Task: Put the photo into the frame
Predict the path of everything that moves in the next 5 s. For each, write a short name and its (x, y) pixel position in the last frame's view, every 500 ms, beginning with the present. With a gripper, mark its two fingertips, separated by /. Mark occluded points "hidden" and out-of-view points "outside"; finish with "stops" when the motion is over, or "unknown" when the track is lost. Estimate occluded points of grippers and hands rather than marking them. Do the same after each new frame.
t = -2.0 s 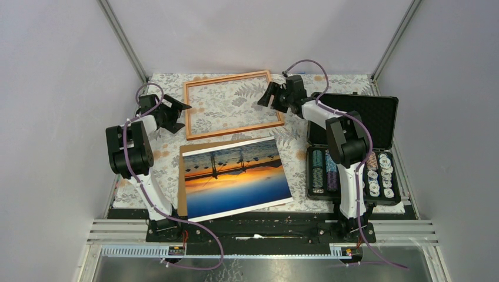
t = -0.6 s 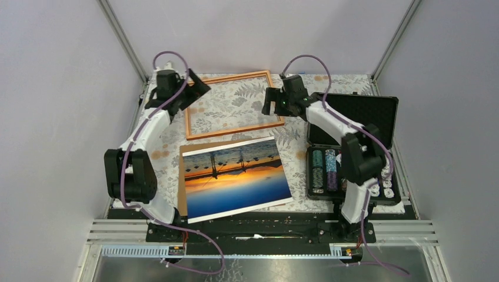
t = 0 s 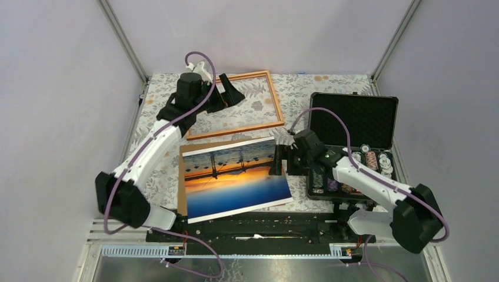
sunset photo print: (235, 178) (235, 178) (235, 178) (230, 177) (227, 175) (227, 173) (235, 165) (248, 149) (286, 102) (274, 86) (241, 96)
robot's left gripper: (226, 103)/(244, 97) (230, 174)/(247, 170) (227, 182)/(244, 177) (227, 182)/(245, 177) (227, 181)/(246, 177) (231, 182)/(248, 177) (230, 182)/(248, 177) (217, 144)/(237, 141) (210, 148)/(232, 145) (200, 158)/(222, 153) (186, 139)/(211, 133)
robot's right gripper: (270, 172)/(288, 173) (277, 191)/(293, 193) (281, 196)/(295, 199) (275, 188)/(287, 191) (272, 185)/(280, 191) (269, 179)/(276, 185) (271, 183)/(271, 183) (279, 143)/(279, 143) (274, 72)/(274, 72) (241, 100)/(241, 100) (217, 108)/(217, 108)

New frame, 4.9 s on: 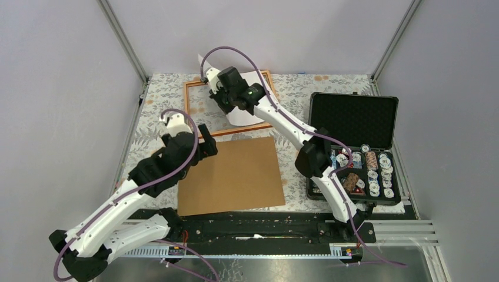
sunset photo print: (241, 95) (239, 101) (238, 105) (237, 106) (236, 105) (236, 105) (236, 105) (234, 105) (230, 106) (225, 108) (222, 108)
robot's left gripper: (189, 146)/(213, 140) (166, 111)/(194, 103) (164, 118)/(191, 108) (192, 119)/(219, 116) (212, 112)/(237, 113) (215, 114)/(240, 116) (215, 115)/(240, 117) (215, 114)/(240, 115) stops
robot's right gripper: (220, 106)/(220, 106) (218, 115)/(218, 115) (203, 125)/(219, 118) (245, 93)/(262, 92) (266, 101)/(283, 101) (268, 102)/(285, 104) (267, 101)/(282, 104) (268, 102)/(279, 105) (270, 101)/(275, 103) (264, 102)/(268, 106) (262, 106)/(265, 109)

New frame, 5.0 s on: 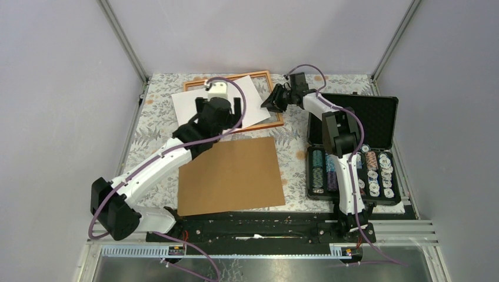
robot's left gripper: (211, 113)/(236, 113) (166, 138)/(176, 120) (179, 139)/(187, 122) (184, 137)/(191, 119) (178, 133)/(187, 116) (172, 119)/(182, 102) (174, 119)/(184, 102) (175, 121)/(185, 104) stops
robot's right gripper: (261, 106)/(265, 109) (258, 105)/(263, 109) (257, 106)/(262, 110) (252, 113)/(256, 117) (259, 116)/(259, 116) (261, 106)/(261, 106) (254, 106)/(254, 106) (248, 104)/(248, 104) (249, 106)/(250, 106) (250, 106)/(252, 107) (252, 109)/(263, 111)

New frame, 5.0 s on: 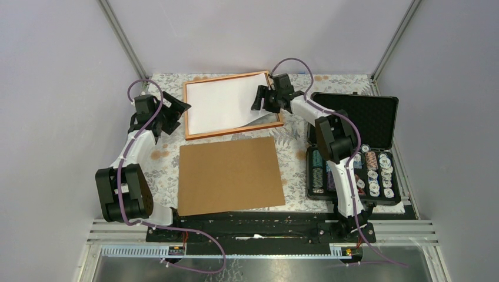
brown backing board: (229, 175) (229, 175) (229, 175) (229, 175) (229, 175) (229, 175) (230, 173) (227, 152) (226, 117) (233, 92) (242, 75)
robot's left gripper: (179, 122)/(189, 105) (184, 122)/(195, 106) (198, 129)/(217, 120) (165, 165)/(182, 150) (170, 165)/(184, 149) (178, 163)/(189, 146) (180, 154)/(190, 138) (178, 123)/(188, 108) (178, 91)/(186, 77) (180, 76)/(186, 61) (189, 85)/(195, 70)
robot's right gripper: (252, 109)/(264, 111) (274, 110)/(295, 109) (261, 166)/(280, 165) (260, 174)/(279, 176) (268, 157)/(284, 163) (260, 148)/(275, 153) (267, 155)/(281, 161) (267, 146)/(280, 152) (266, 116)/(281, 120) (270, 77)/(287, 80) (266, 45)/(283, 46)

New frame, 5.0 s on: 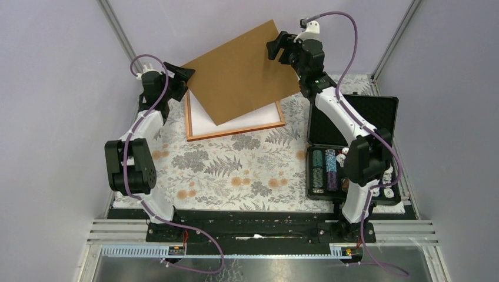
brown backing board: (242, 74) (243, 73) (248, 84) (254, 97) (258, 110) (258, 120) (258, 129) stops
robot's left gripper: (189, 85)/(195, 70) (191, 86)/(197, 70) (187, 82)/(198, 70) (222, 110)/(232, 105) (220, 138)/(230, 135) (223, 145)/(233, 141) (215, 157)/(228, 148) (219, 172)/(231, 158) (224, 166)/(235, 152) stops
robot's right gripper: (266, 44)/(283, 46) (266, 43)/(283, 43) (276, 64)/(290, 66) (252, 103)/(261, 98) (270, 127)/(283, 131) (284, 139)/(292, 148) (277, 149)/(292, 154) (265, 137)/(284, 136) (266, 90)/(284, 91) (274, 93)/(292, 93) (273, 95)/(291, 95)

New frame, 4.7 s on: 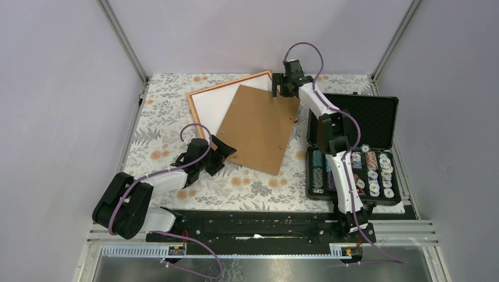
sunset photo print: (239, 109) (239, 109) (239, 109) (239, 109) (239, 109) (236, 109) (232, 109) (230, 109) (230, 109) (230, 112) (237, 132)
brown backing board: (257, 129) (257, 129) (257, 127) (253, 123) (250, 114) (243, 112) (236, 110) (232, 109) (232, 109) (233, 112) (239, 132)
wooden picture frame: (239, 109) (239, 109) (239, 109) (239, 109) (239, 109) (236, 109) (232, 109) (230, 109) (230, 109) (231, 112) (237, 132)
robot's left gripper: (224, 164)/(235, 149) (223, 163)/(235, 148) (218, 154)/(230, 139) (208, 139)/(219, 124) (201, 120)/(211, 104) (196, 102)/(206, 86) (186, 95)/(200, 81) (173, 105)/(189, 91) (183, 125)/(193, 109) (187, 128)/(198, 113) (188, 146)/(201, 132)
robot's right gripper: (274, 94)/(292, 94) (273, 95)/(290, 94) (274, 98)/(291, 98) (277, 101)/(294, 103) (277, 104)/(294, 106) (275, 105)/(291, 107) (266, 107)/(282, 109) (265, 108)/(281, 110) (265, 98)/(282, 99) (265, 108)/(280, 111) (272, 127)/(290, 129)

